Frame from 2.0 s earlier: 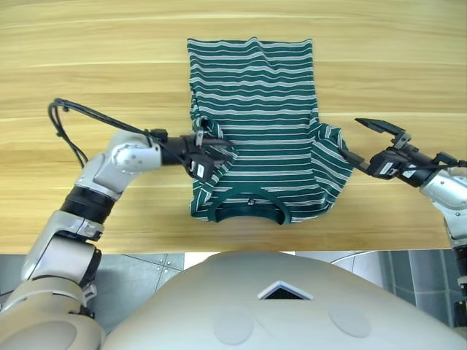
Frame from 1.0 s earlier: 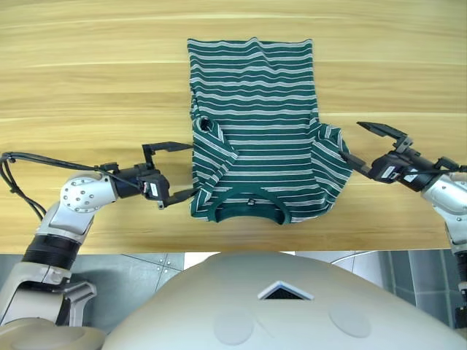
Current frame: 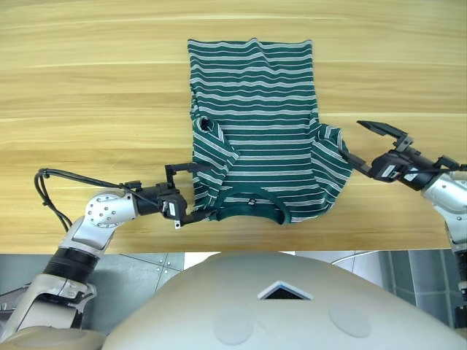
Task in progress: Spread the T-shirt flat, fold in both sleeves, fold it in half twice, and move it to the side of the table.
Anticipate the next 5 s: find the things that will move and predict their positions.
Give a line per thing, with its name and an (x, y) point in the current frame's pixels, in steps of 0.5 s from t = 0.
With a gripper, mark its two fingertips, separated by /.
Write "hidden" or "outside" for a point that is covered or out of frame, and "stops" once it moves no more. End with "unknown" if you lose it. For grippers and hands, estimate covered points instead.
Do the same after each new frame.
left gripper: (213, 167)/(217, 211) (217, 182)/(217, 227) (209, 174)/(210, 217) (210, 174)/(212, 218) (211, 174)/(213, 218) (211, 175)/(213, 219) (212, 174)/(215, 219) (212, 174)/(216, 219) (213, 174)/(217, 219) (214, 175)/(218, 220) (217, 174)/(221, 218)
right gripper: (357, 121)/(339, 149) (361, 121)/(343, 150) (387, 150)/(374, 176) (373, 144)/(361, 170) (358, 149)/(352, 167) (353, 158)/(352, 163) (343, 138)/(342, 144) (312, 146)/(311, 151) (280, 155)/(280, 158) (281, 135)/(278, 150) (330, 125)/(316, 156)

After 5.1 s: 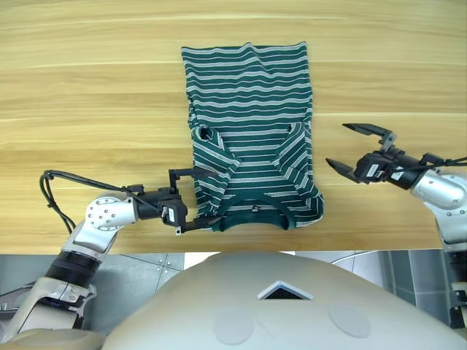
left gripper: (217, 174)/(222, 217) (218, 174)/(222, 217) (218, 174)/(222, 217) (218, 174)/(222, 217) (213, 167)/(218, 213) (202, 164)/(207, 211) (197, 183)/(196, 225) (202, 195)/(201, 223) (207, 206)/(206, 221) (210, 213)/(209, 219) (211, 218)/(209, 224)
right gripper: (342, 124)/(325, 158) (334, 142)/(317, 183) (323, 155)/(311, 197) (314, 164)/(306, 206) (315, 170)/(306, 212) (325, 172)/(314, 216) (339, 176)/(328, 217) (326, 187)/(319, 221) (313, 198)/(310, 224) (304, 208)/(305, 221) (305, 225)/(306, 230)

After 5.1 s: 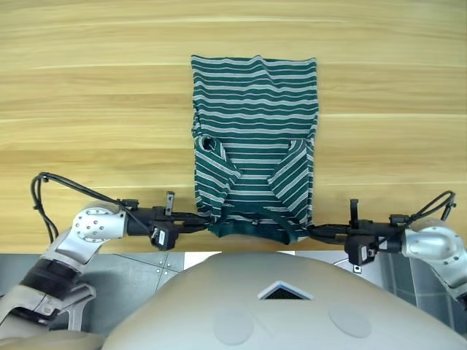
green striped T-shirt: (255, 147) (252, 165) (252, 144) (252, 123) (251, 109) (249, 106) (248, 104) (247, 102) (248, 102) (251, 115) (253, 148)
left gripper: (212, 219)/(209, 225) (201, 233)/(198, 241) (200, 164)/(200, 173) (198, 95)/(201, 104) (199, 57)/(204, 65) (205, 66)/(209, 72) (193, 47)/(204, 54) (176, 21)/(196, 29) (172, 13)/(195, 21) (212, 62)/(215, 67) (210, 72)/(211, 76)
right gripper: (306, 228)/(306, 233) (323, 240)/(325, 247) (321, 176)/(321, 182) (319, 111)/(317, 118) (315, 74)/(312, 79) (308, 75)/(305, 81) (320, 58)/(305, 75) (337, 36)/(307, 67) (343, 30)/(304, 72) (311, 85)/(286, 132) (285, 116)/(272, 173)

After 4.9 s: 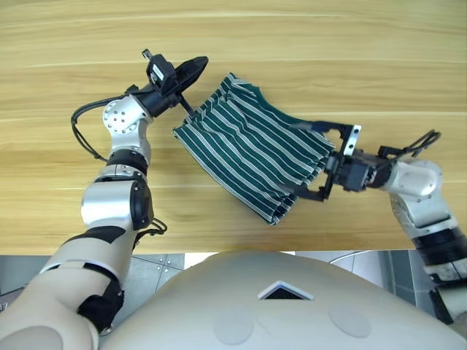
green striped T-shirt: (253, 148) (253, 148) (253, 148) (258, 151) (256, 150) (253, 148) (252, 148) (252, 148) (244, 155) (237, 161) (238, 159)
left gripper: (207, 57)/(208, 61) (223, 133)/(223, 137) (228, 147)/(227, 151) (231, 152)/(230, 155) (223, 135)/(222, 139) (211, 113)/(211, 116) (209, 108)/(209, 112) (209, 110)/(209, 113) (209, 114)/(209, 117) (206, 110)/(206, 113) (168, 51)/(170, 55)
right gripper: (290, 126)/(278, 185) (266, 73)/(249, 123) (249, 73)/(235, 118) (289, 48)/(264, 89) (319, 63)/(292, 106) (343, 91)/(317, 137) (369, 57)/(327, 109) (338, 75)/(308, 124) (320, 111)/(297, 154) (330, 111)/(306, 157) (313, 71)/(290, 126)

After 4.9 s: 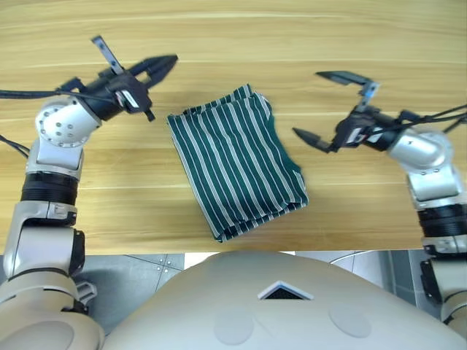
green striped T-shirt: (236, 163) (249, 132) (262, 118) (275, 146) (301, 172) (306, 177) stops
left gripper: (176, 55)/(177, 59) (117, 23)/(121, 25) (79, 0)/(84, 0) (100, 0)/(105, 0) (142, 7)/(148, 7) (214, 108)/(215, 111) (220, 180)/(219, 183) (231, 199)/(228, 211) (248, 194)/(238, 218) (257, 196)/(244, 223) (252, 208)/(244, 222)
right gripper: (315, 73)/(293, 128) (302, 61)/(275, 109) (290, 63)/(263, 105) (285, 103)/(266, 146) (306, 129)/(292, 173) (349, 89)/(318, 144) (376, 162)/(361, 207) (357, 193)/(351, 237) (349, 198)/(347, 243) (340, 206)/(343, 251) (335, 220)/(342, 247)

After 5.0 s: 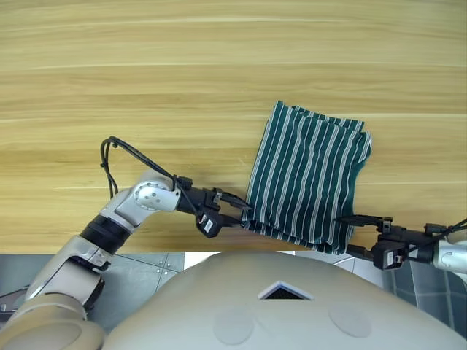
green striped T-shirt: (306, 177) (306, 176) (296, 175) (292, 170) (287, 164) (283, 159) (288, 140) (286, 131) (287, 128) stops
left gripper: (252, 208)/(244, 222) (247, 214)/(244, 219) (243, 222)/(241, 227) (243, 189)/(242, 195) (243, 157)/(243, 163) (243, 125)/(244, 131) (254, 101)/(256, 107) (238, 82)/(245, 90) (211, 41)/(229, 53) (223, 61)/(234, 75) (246, 99)/(248, 106)
right gripper: (335, 219)/(342, 248) (335, 232)/(339, 240) (336, 219)/(341, 228) (337, 197)/(339, 206) (337, 175)/(338, 184) (338, 152)/(336, 162) (338, 126)/(335, 135) (344, 116)/(336, 126) (387, 86)/(365, 94) (347, 57)/(327, 72) (291, 78)/(284, 88)

